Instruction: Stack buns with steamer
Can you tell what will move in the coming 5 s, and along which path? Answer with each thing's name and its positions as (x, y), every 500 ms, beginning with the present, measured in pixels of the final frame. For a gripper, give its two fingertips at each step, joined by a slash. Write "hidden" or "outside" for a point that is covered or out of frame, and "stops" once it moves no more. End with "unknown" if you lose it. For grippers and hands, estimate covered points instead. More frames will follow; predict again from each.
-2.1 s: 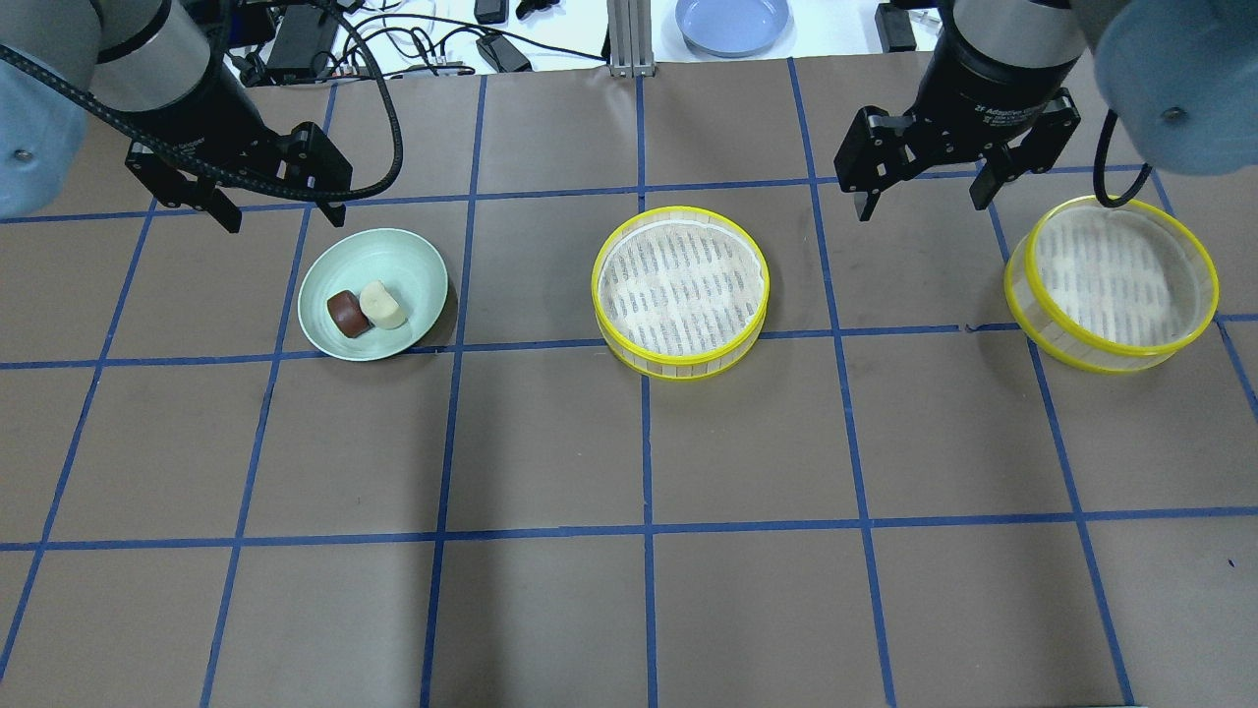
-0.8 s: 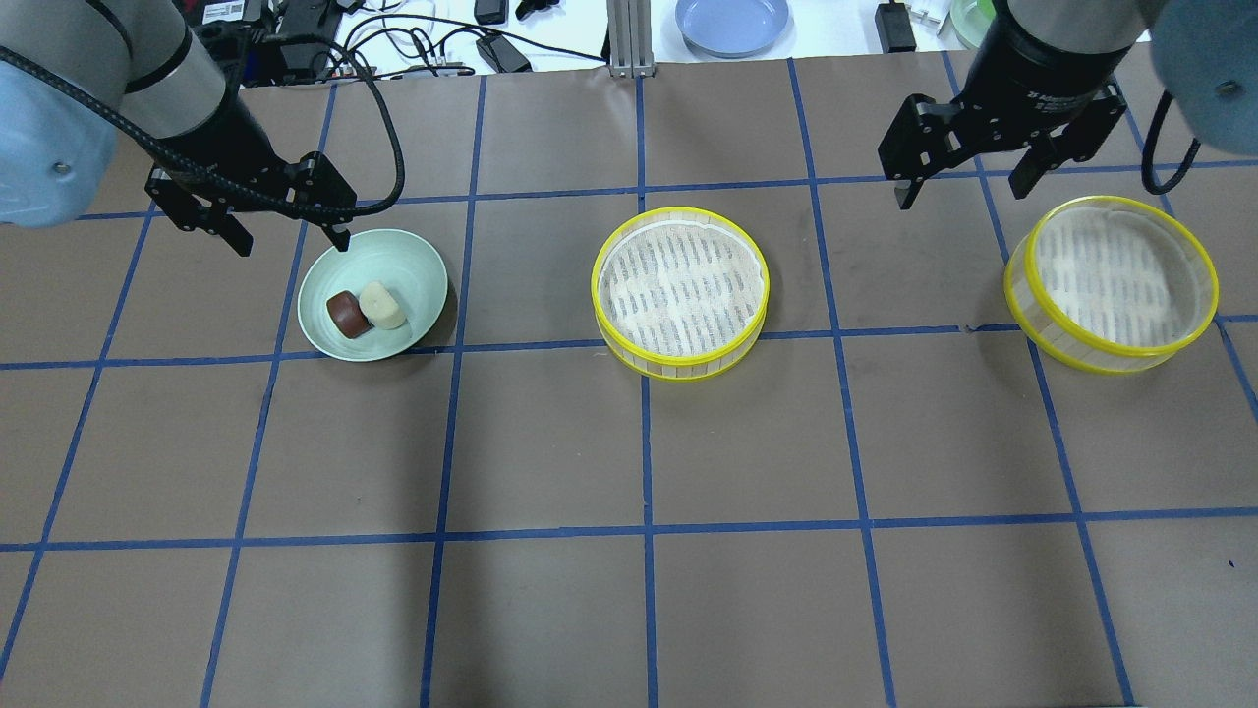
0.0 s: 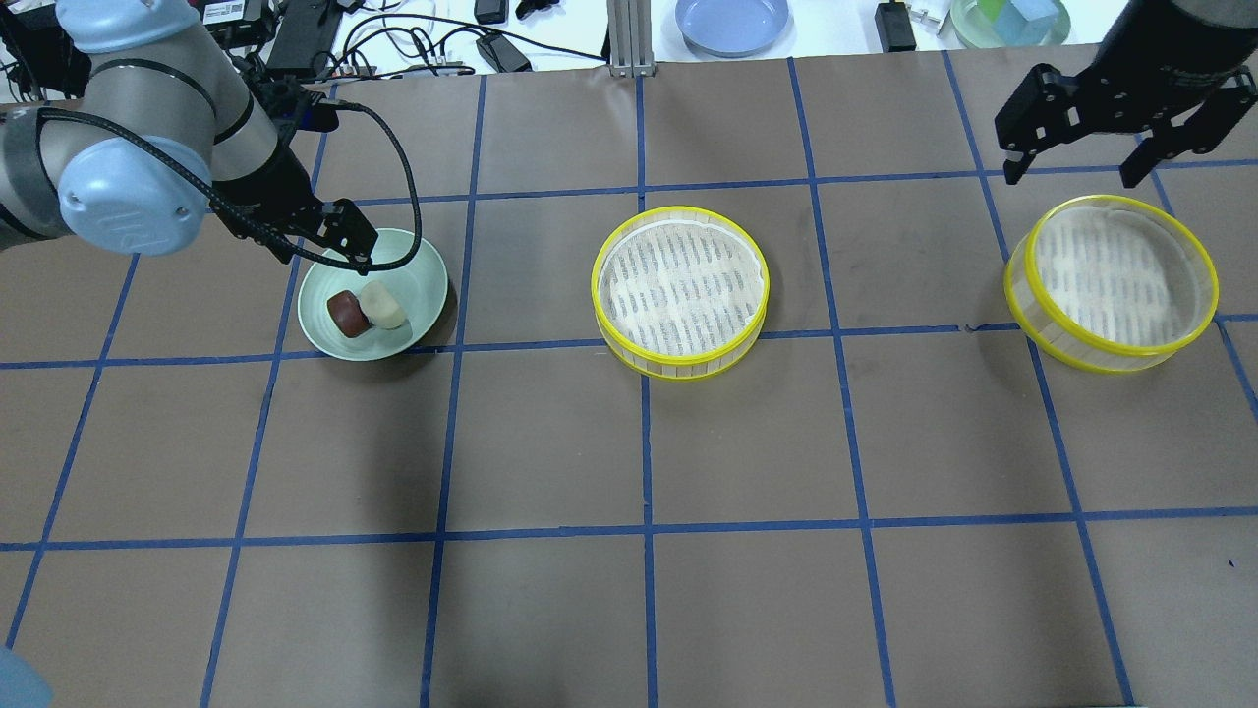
white bun: (381, 305) (381, 305) (381, 305) (381, 305) (451, 276) (525, 245) (591, 225) (622, 255) (645, 277) stops
yellow-rimmed steamer basket: (1111, 283) (1111, 283) (1111, 283) (1111, 283) (1111, 283) (1111, 283) (1111, 284) (1117, 286) (1121, 280) (1125, 252) (1073, 226)
robot's left gripper: (315, 262)/(377, 281) (348, 278)/(396, 306) (370, 297)/(410, 322) (386, 305)/(396, 311) (395, 258)/(405, 262) (491, 216)/(500, 215) (602, 218)/(611, 216) (632, 265)/(657, 261) (610, 264)/(675, 252) (516, 238)/(587, 232) (374, 229)/(446, 222)
robot's right gripper: (1070, 166)/(1180, 177) (1159, 162)/outside (1216, 212)/outside (1203, 249)/outside (1202, 262)/outside (1181, 273)/(1245, 272) (1184, 280)/(1228, 279) (1197, 283)/(1207, 282) (1208, 272)/(1215, 272) (1224, 243)/(1231, 243) (1195, 214)/(1203, 214)

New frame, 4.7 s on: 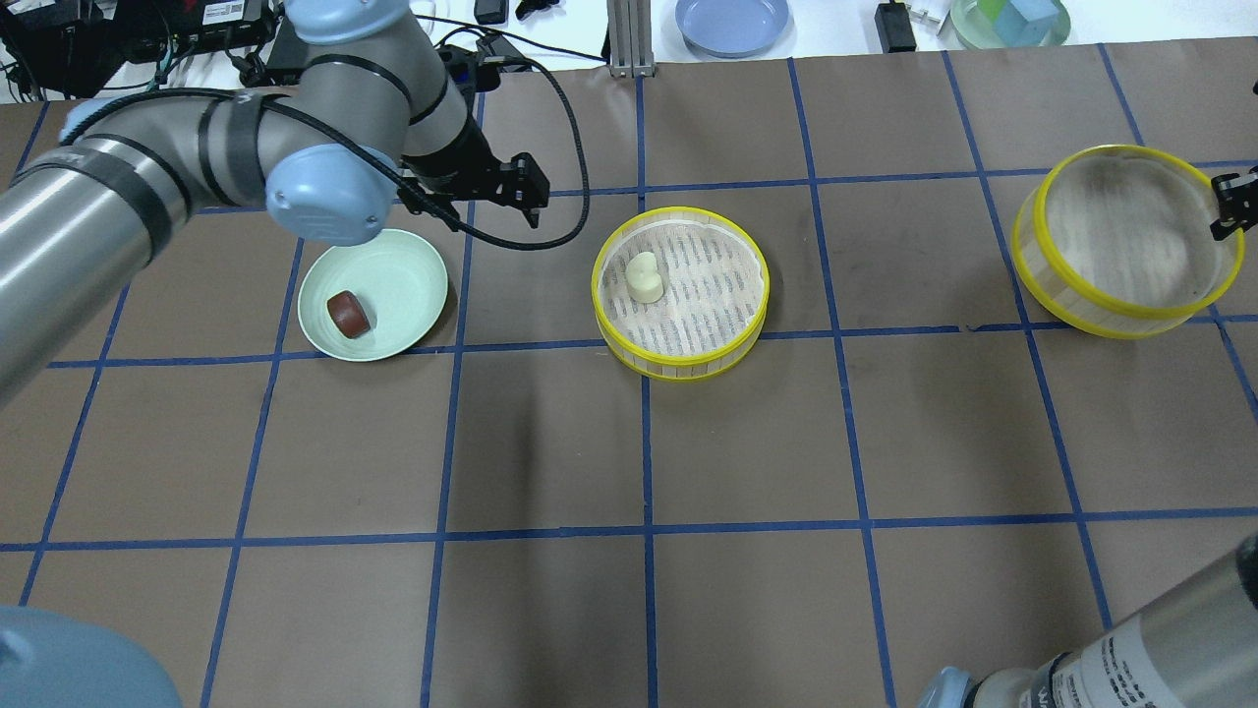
brown bun: (348, 313) (348, 313) (348, 313) (348, 313) (350, 314) (352, 307) (361, 278) (408, 251) (427, 242) (445, 233) (471, 224)
yellow-rimmed steamer basket: (1126, 240) (1034, 215) (919, 208) (782, 231) (728, 238) (687, 244) (680, 251) (680, 256) stops
robot's left gripper: (458, 225)/(530, 221) (336, 243)/(407, 231) (314, 305)/(380, 283) (320, 332)/(382, 304) (335, 333)/(383, 311) (356, 316)/(366, 311) (368, 281)/(378, 277) (419, 254)/(426, 250) (437, 243)/(444, 239) (452, 239)/(458, 234) (467, 229)/(473, 224)
robot's right gripper: (1218, 231)/(1225, 231) (1157, 201)/(1165, 201) (1006, 208)/(1014, 209) (870, 243)/(877, 244) (797, 254)/(804, 256) (776, 265)/(783, 267) (770, 271)/(777, 273) (769, 275)/(776, 277) (768, 277)/(775, 279) (762, 278)/(778, 282) (745, 256)/(804, 271)

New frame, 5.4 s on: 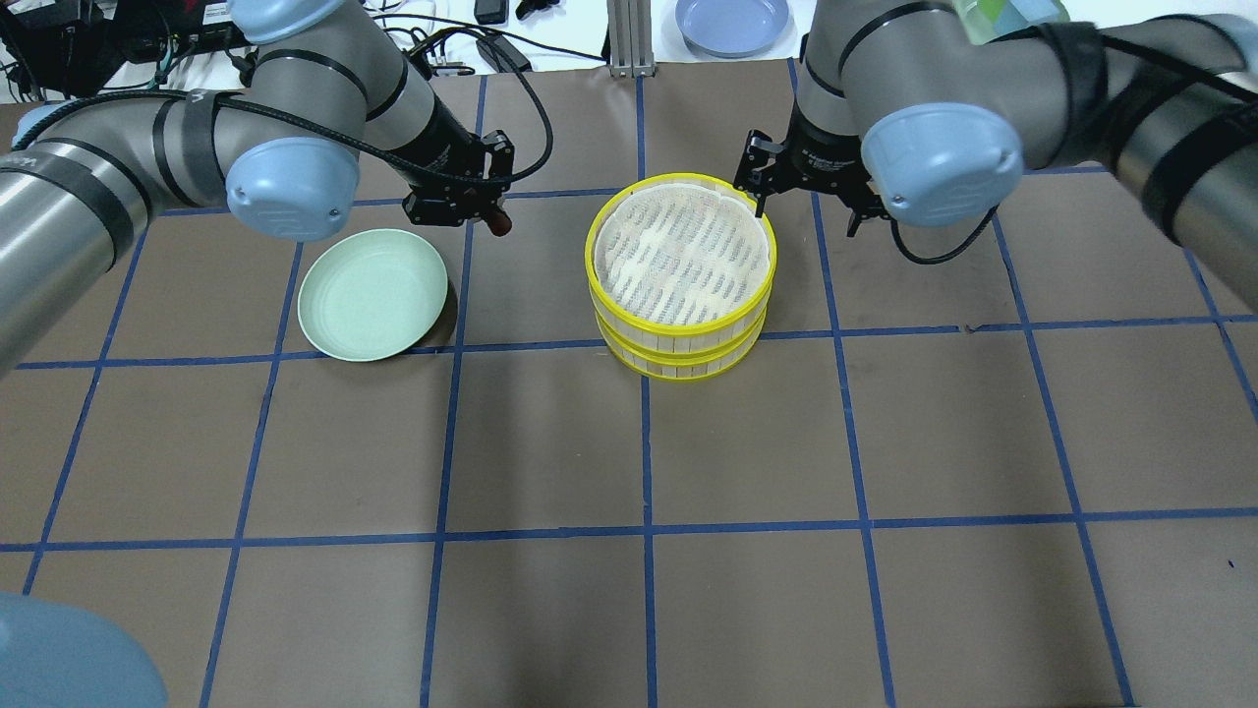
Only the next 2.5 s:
brown bun: (493, 216) (594, 215) (629, 244) (629, 255) stops
robot's left gripper: (503, 222)/(509, 217) (603, 220)/(609, 214) (633, 254)/(659, 229) (620, 265)/(675, 209) (545, 246)/(615, 207) (389, 237)/(478, 226)
robot's right gripper: (769, 207)/(854, 226) (828, 166)/(936, 185) (848, 162)/(963, 164) (850, 170)/(963, 155) stops

